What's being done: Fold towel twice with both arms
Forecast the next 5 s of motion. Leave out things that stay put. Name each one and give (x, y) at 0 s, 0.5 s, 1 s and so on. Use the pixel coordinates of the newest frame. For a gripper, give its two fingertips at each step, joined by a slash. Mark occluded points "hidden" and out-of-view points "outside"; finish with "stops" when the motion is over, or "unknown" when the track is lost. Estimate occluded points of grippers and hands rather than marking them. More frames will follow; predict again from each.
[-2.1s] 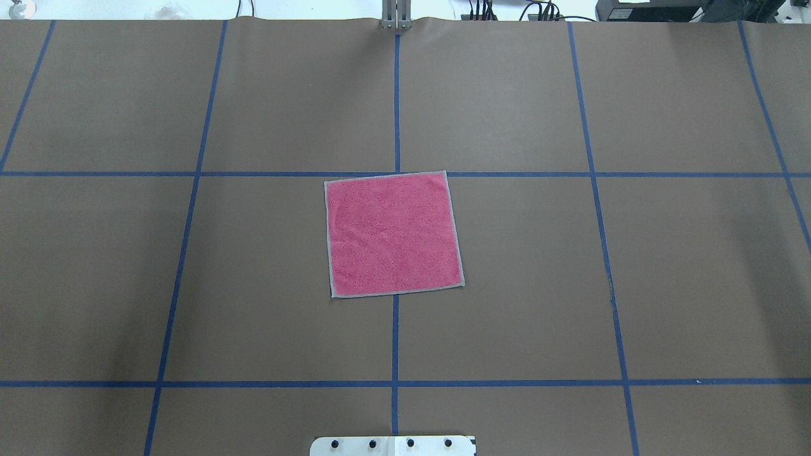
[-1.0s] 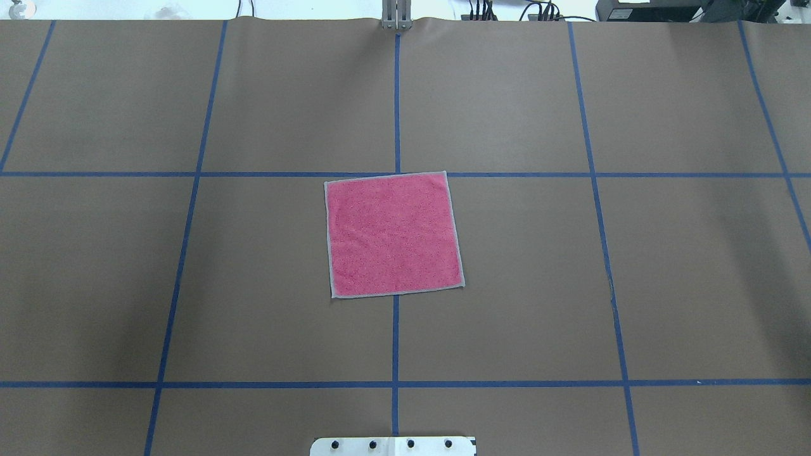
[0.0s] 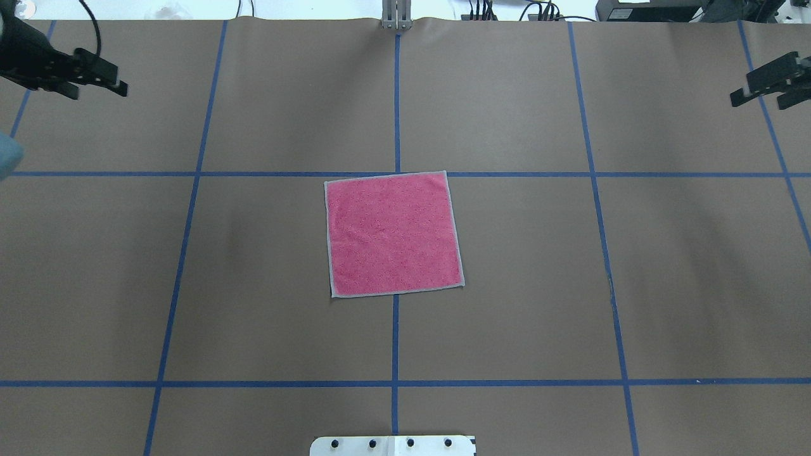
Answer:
robot's left gripper: (83, 98)/(128, 94) (192, 161)/(231, 139) (261, 221)/(297, 191) (302, 275)/(338, 248) (318, 288)/(351, 266) (328, 296)/(357, 277) (331, 301)/(358, 283) (336, 299)/(360, 283) (343, 298)/(361, 286) (352, 291)/(352, 291) (354, 291)/(354, 290)
robot's right gripper: (713, 105)/(756, 109) (609, 137)/(648, 151) (556, 179)/(593, 197) (516, 199)/(554, 215) (498, 209)/(537, 223) (496, 209)/(534, 222) (496, 208)/(534, 222) (496, 208)/(534, 222) (496, 208)/(534, 222) (496, 208)/(535, 222) (489, 212)/(528, 226)

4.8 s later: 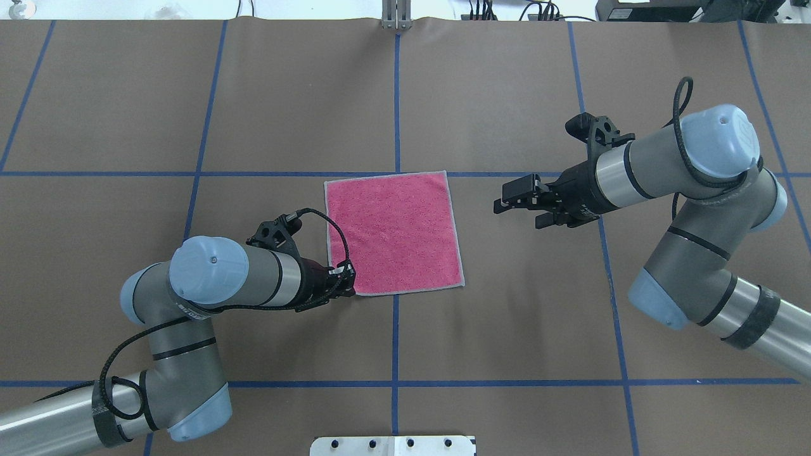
robot's right gripper: (495, 209)/(534, 223) (471, 214)/(510, 229) (451, 233)/(490, 247) (442, 254)/(477, 265) (433, 263)/(470, 273) (435, 266)/(471, 276) (436, 269)/(468, 277) (437, 272)/(468, 280) (439, 274)/(464, 280) (438, 275)/(462, 281) (443, 276)/(453, 279)

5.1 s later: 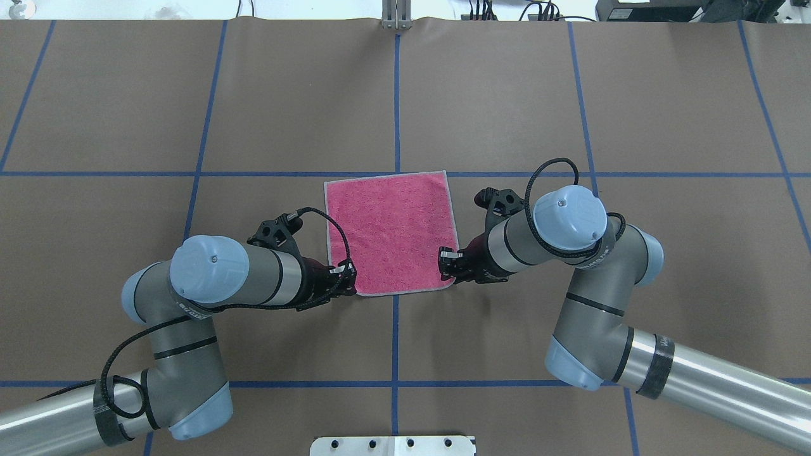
pink and grey towel: (394, 236) (392, 233) (390, 222) (390, 211) (389, 207) stops
robot's left gripper: (354, 290)/(354, 290) (356, 288)/(356, 288) (354, 265)/(354, 265) (350, 231)/(351, 230) (347, 207)/(347, 207) (341, 194)/(342, 194) (339, 195)/(339, 195) (337, 196)/(337, 196) (338, 195)/(338, 195) (342, 194)/(343, 193) (326, 202)/(354, 178)
robot's right gripper: (445, 277)/(451, 278) (446, 273)/(447, 274) (437, 256)/(438, 257) (442, 220)/(442, 220) (428, 190)/(429, 190) (434, 185)/(434, 185) (437, 181)/(438, 182) (438, 179)/(439, 179) (435, 177)/(435, 177) (429, 174)/(433, 176) (421, 155)/(455, 174)

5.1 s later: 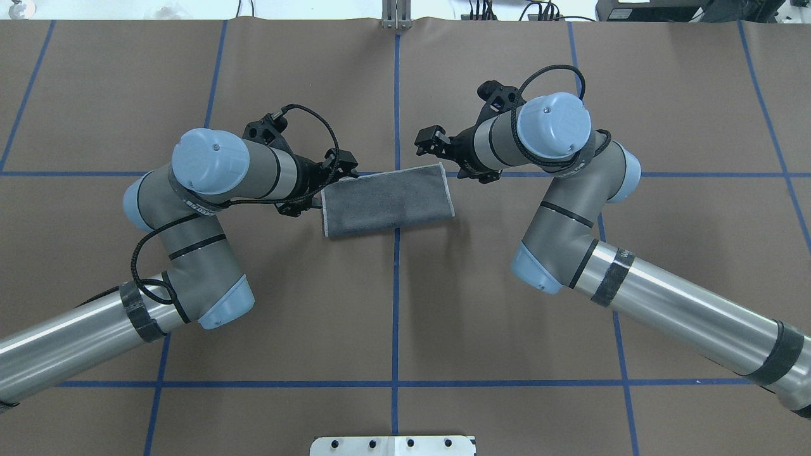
pink and grey towel: (387, 201) (387, 201) (387, 201) (387, 201) (387, 201) (387, 201) (384, 205) (376, 223) (367, 259) (357, 277) (357, 286)
robot's left gripper: (324, 202)/(354, 177) (307, 181)/(340, 151) (279, 155)/(313, 124) (270, 152)/(305, 121) stops
robot's right gripper: (421, 153)/(457, 173) (425, 155)/(462, 179) (423, 188)/(461, 210) (425, 200)/(464, 220) (432, 204)/(460, 217) (438, 207)/(455, 215) (443, 219)/(443, 219) (422, 252)/(423, 252) (376, 308)/(376, 309) (346, 316)/(349, 317) (322, 304)/(353, 316)

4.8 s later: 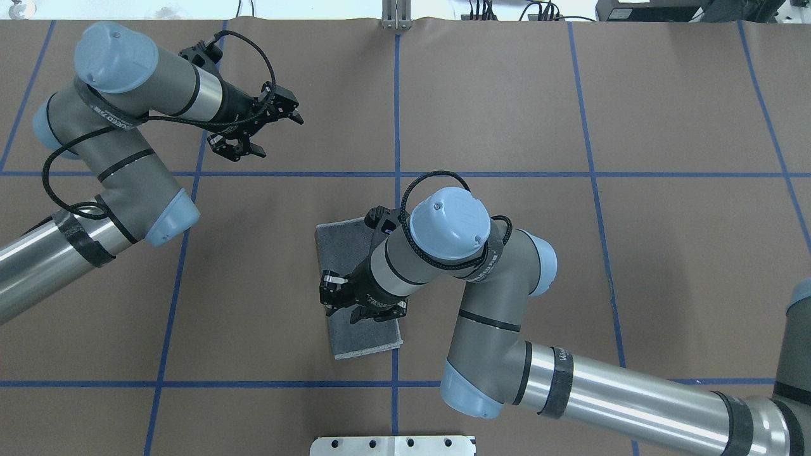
robot's left gripper: (266, 152)/(300, 122) (265, 153)/(299, 123) (266, 153)/(300, 121) (280, 199)/(312, 162) (299, 305)/(333, 271) (313, 353)/(348, 323) (326, 366)/(357, 340) (333, 364)/(357, 344) (343, 358)/(355, 349) (354, 352)/(355, 352) (367, 321)/(368, 320)
robot's right gripper: (331, 312)/(350, 318) (329, 269)/(377, 290) (421, 211)/(466, 231) (488, 169)/(529, 187) (496, 159)/(537, 177) stops

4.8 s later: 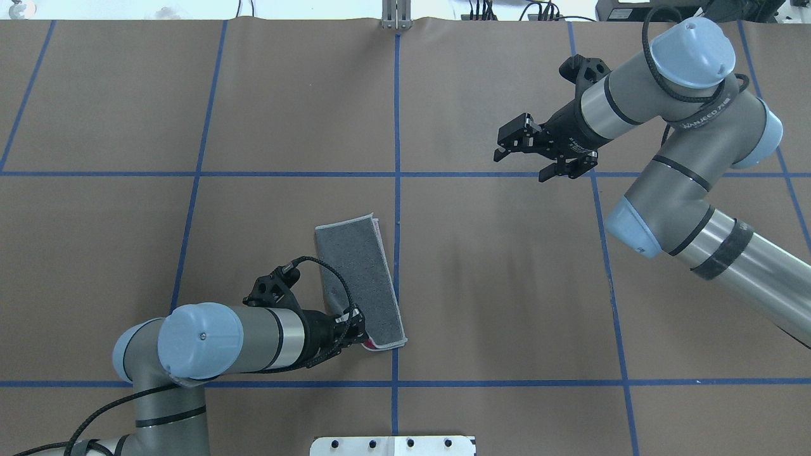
pink and grey towel: (360, 282) (353, 265) (346, 249) (343, 239) (343, 235) (341, 232) (335, 224) (332, 219) stops
robot's left gripper: (364, 342)/(364, 342) (359, 284)/(360, 284) (335, 239)/(335, 238) (341, 230)/(342, 230) (345, 216)/(345, 215) (334, 209)/(334, 208) (327, 208)/(328, 208) (326, 195)/(326, 194) (316, 206)/(331, 173) (325, 191)/(342, 152) (327, 163)/(344, 121)

